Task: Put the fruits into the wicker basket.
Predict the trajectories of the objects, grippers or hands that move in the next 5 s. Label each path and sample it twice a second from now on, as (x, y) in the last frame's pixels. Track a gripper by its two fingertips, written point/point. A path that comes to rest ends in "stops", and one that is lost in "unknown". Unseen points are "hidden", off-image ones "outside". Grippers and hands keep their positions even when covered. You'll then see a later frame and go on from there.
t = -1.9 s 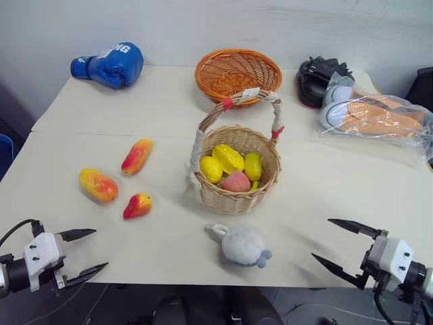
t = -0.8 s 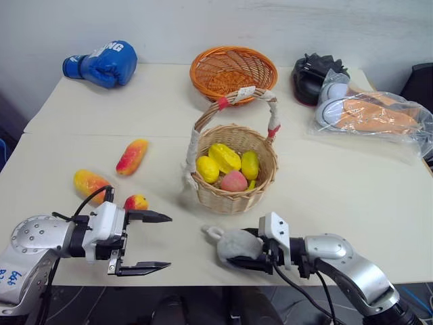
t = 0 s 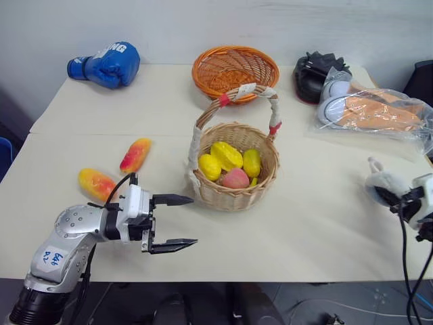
grey plush toy: (388, 186) (387, 183) (396, 188) (402, 199) (405, 197) (405, 197) (413, 204) (409, 200) (404, 196) stops
yellow-orange mango: (97, 185) (91, 188) (96, 183) (108, 177) (112, 175) (117, 168) (146, 115) (202, 118) (227, 143) (243, 159) (243, 159)
slender red-yellow mango: (135, 156) (130, 157) (135, 154) (145, 152) (145, 152) (145, 152) (155, 149) (150, 150) (144, 152) stops
small red-yellow pear: (137, 205) (133, 207) (137, 204) (145, 200) (145, 200) (145, 200) (153, 197) (149, 199) (144, 201) stops
wicker basket with handle: (234, 159) (229, 158) (235, 158) (244, 162) (244, 161) (244, 160) (253, 162) (250, 161) (244, 160) stops
left gripper: (194, 200)/(198, 240) (151, 184)/(162, 217) (0, 238)/(30, 236) (35, 204)/(62, 199) (95, 176)/(107, 171) (113, 166)/(122, 160) (138, 109)/(152, 115) (157, 110)/(173, 124) (122, 135)/(139, 155) (54, 178)/(78, 193) (91, 155)/(114, 167)
right gripper: (387, 176)/(373, 186) (409, 169)/(373, 189) (271, 199)/(256, 238) (261, 193)/(247, 234) (262, 185)/(245, 226) (267, 187)/(247, 226) (311, 168)/(279, 200) (312, 162)/(279, 195) (292, 166)/(263, 203) (270, 171)/(247, 212) (266, 169)/(244, 208)

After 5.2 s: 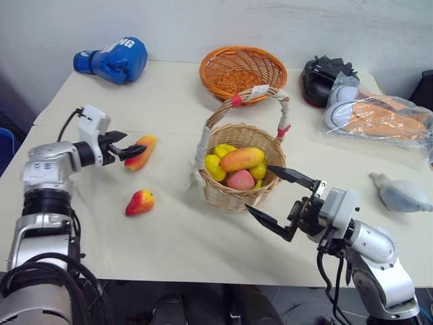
slender red-yellow mango: (140, 153) (130, 151) (158, 155) (226, 163) (248, 165) (249, 179) stops
small red-yellow pear: (140, 202) (140, 202) (142, 202) (145, 200) (144, 201) (141, 203) (140, 203) (142, 202) (144, 206) (177, 203) (235, 170)
left gripper: (127, 134)/(147, 147) (128, 147)/(143, 159) (153, 151)/(166, 170) (218, 155)/(232, 183) (230, 153)/(243, 182) (167, 162)/(174, 195) (76, 177)/(90, 199) (114, 182)/(124, 208) (148, 193)/(157, 219) (182, 190)/(192, 216) (238, 157)/(254, 181)
right gripper: (267, 167)/(245, 204) (272, 164)/(246, 201) (292, 166)/(264, 200) (321, 168)/(289, 197) (317, 170)/(284, 200) (295, 162)/(267, 199) (263, 166)/(245, 208) (266, 176)/(251, 216) (281, 176)/(262, 213) (309, 171)/(281, 201) (307, 175)/(279, 203)

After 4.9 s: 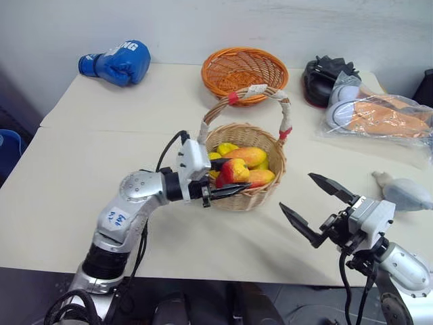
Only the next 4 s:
yellow-orange mango: (244, 158) (246, 158) (246, 158) (245, 158) (240, 157) (240, 159) (266, 162) (310, 162) (354, 162)
slender red-yellow mango: (252, 179) (254, 179) (254, 179) (252, 179) (247, 179) (245, 182) (263, 179) (297, 171) (332, 164)
small red-yellow pear: (233, 173) (241, 161) (233, 165) (221, 176) (216, 176) (214, 177) (236, 170) (279, 158) (321, 145)
wicker basket with handle: (242, 160) (244, 160) (244, 160) (243, 160) (237, 159) (237, 161) (263, 159) (309, 156) (355, 154)
left gripper: (235, 161)/(251, 184) (246, 145)/(262, 174) (213, 153)/(223, 189) (148, 156)/(155, 188) (149, 154)/(155, 183) (161, 154)/(167, 185) (171, 154)/(175, 186) (178, 154)/(181, 185) (185, 153)/(187, 184)
right gripper: (308, 174)/(279, 202) (306, 178)/(277, 207) (318, 186)/(289, 213) (339, 186)/(312, 210) (313, 129)/(293, 156) (274, 133)/(269, 147) (292, 143)/(290, 148) (339, 150)/(334, 154) (385, 158)/(378, 160)

